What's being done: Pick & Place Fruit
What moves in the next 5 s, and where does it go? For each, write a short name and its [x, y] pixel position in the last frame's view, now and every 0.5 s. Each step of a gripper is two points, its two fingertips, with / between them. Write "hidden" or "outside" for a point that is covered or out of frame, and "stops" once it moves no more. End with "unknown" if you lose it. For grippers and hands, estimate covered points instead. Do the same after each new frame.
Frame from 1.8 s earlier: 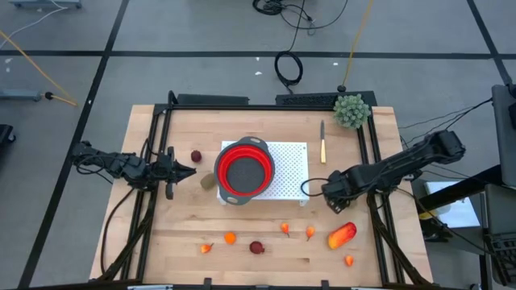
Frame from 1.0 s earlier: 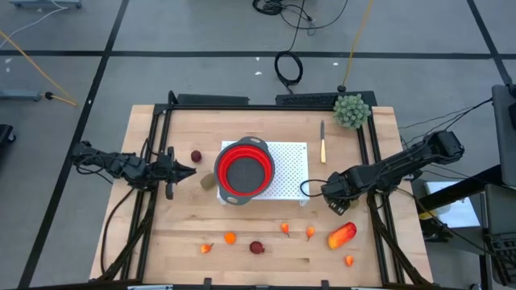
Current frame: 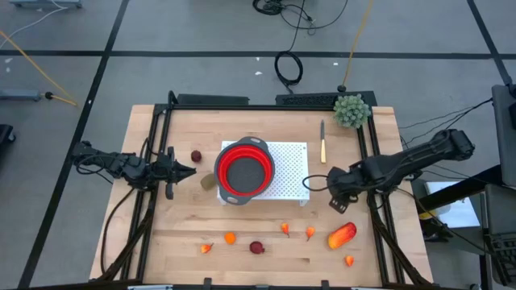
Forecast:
brown kiwi: [350, 196] [340, 198] [330, 201] [319, 204] [321, 207] [322, 210] [323, 213] [335, 214] [347, 216] [324, 199] [297, 179]
robot's right gripper: [337, 198]/[342, 190] [330, 201]/[331, 191] [324, 203]/[321, 192] [324, 209]/[317, 197] [329, 218]/[321, 206] [331, 220]/[324, 209] [332, 220]/[324, 206] [354, 222]/[344, 207] [362, 222]/[352, 206] [321, 211]/[315, 195] [297, 185]/[298, 172]

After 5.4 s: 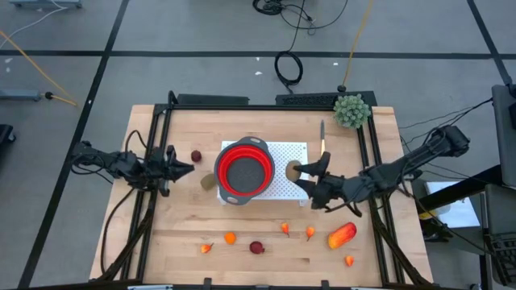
brown kiwi: [293, 171] [294, 166] [295, 162] [295, 158] [295, 158] [295, 158] [295, 158] [294, 158] [291, 160] [287, 163] [285, 164]
robot's left gripper: [194, 168]/[194, 169] [194, 157]/[194, 158] [203, 157]/[204, 158] [218, 159]/[218, 160] [239, 163]/[240, 165] [259, 162]/[259, 164] [276, 163]/[277, 164] [279, 161]/[281, 166] [280, 155]/[286, 172] stops
robot's right gripper: [292, 178]/[294, 167] [292, 166]/[295, 158] [292, 165]/[295, 156] [292, 165]/[295, 156] [292, 165]/[295, 156] [292, 165]/[295, 156] [292, 165]/[295, 156] [292, 165]/[295, 156] [289, 168]/[292, 159] [283, 171]/[285, 163] [282, 172]/[285, 163]

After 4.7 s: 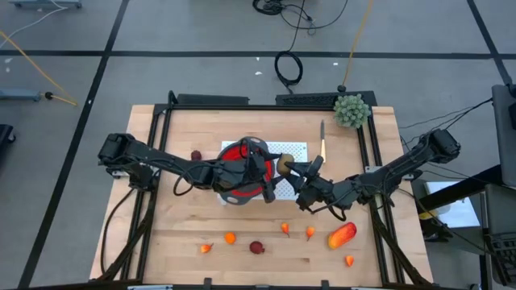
brown kiwi: [285, 164] [285, 164] [285, 164] [285, 165] [282, 159] [276, 157] [272, 161] [267, 166] [259, 164] [251, 162] [247, 161]
robot's left gripper: [283, 155]/[290, 172] [283, 158]/[289, 170] [284, 159]/[288, 169] [284, 161]/[288, 172] [280, 156]/[285, 166] [275, 152]/[280, 162] [270, 158]/[275, 168] [267, 164]/[272, 175] [258, 163]/[263, 173] [251, 157]/[256, 166] [247, 158]/[252, 167]
robot's right gripper: [282, 172]/[285, 163] [282, 171]/[285, 163] [282, 171]/[285, 163] [282, 172]/[285, 162] [285, 173]/[289, 164] [293, 175]/[296, 168] [304, 171]/[305, 168] [312, 177]/[312, 176] [319, 177]/[319, 177] [323, 175]/[323, 175] [323, 174]/[323, 174]

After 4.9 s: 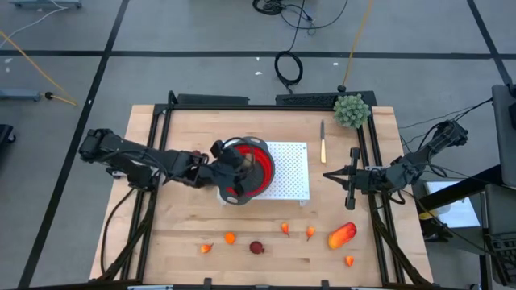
brown kiwi: [248, 160] [247, 163] [251, 169] [248, 174] stops
robot's left gripper: [247, 157]/[253, 166] [248, 160]/[253, 168] [251, 163]/[256, 172] [251, 165]/[257, 176] [248, 159]/[255, 173] [233, 148]/[240, 164] [229, 158]/[233, 173] [222, 165]/[223, 169] [213, 170]/[213, 171] [207, 171]/[207, 171] [207, 172]/[207, 173]
robot's right gripper: [323, 174]/[323, 174] [323, 174]/[323, 174] [323, 174]/[323, 174] [323, 174]/[323, 174] [323, 174]/[323, 174] [323, 174]/[323, 174] [323, 175]/[323, 174] [322, 195]/[322, 195] [318, 207]/[317, 206] [314, 212]/[313, 208] [317, 218]/[313, 207]

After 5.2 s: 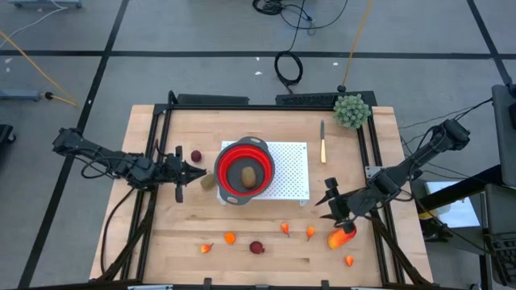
robot's right gripper: [320, 216]/[316, 205] [331, 221]/[327, 211] [341, 231]/[336, 220] [342, 231]/[338, 220] [345, 233]/[341, 222] [342, 232]/[338, 215] [343, 236]/[339, 218] [347, 242]/[339, 223] stops

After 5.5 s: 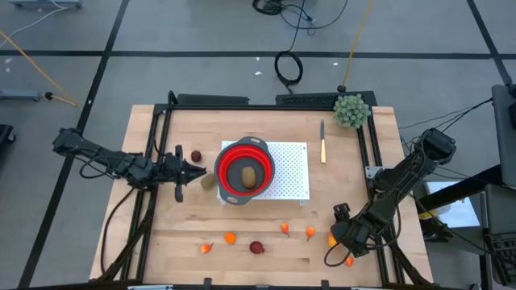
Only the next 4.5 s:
red-orange mango: [342, 235] [342, 237] [341, 236] [340, 235] [339, 235] [338, 240] [338, 255] [346, 268] [352, 273] [327, 251]
robot's right gripper: [343, 245]/[336, 227] [340, 250]/[333, 231] [335, 245]/[328, 226] [337, 243]/[332, 227] [337, 239]/[334, 227] [338, 248]/[333, 237] [339, 266]/[329, 253] [353, 280]/[338, 270] [359, 284]/[343, 275] [329, 261]/[319, 247]

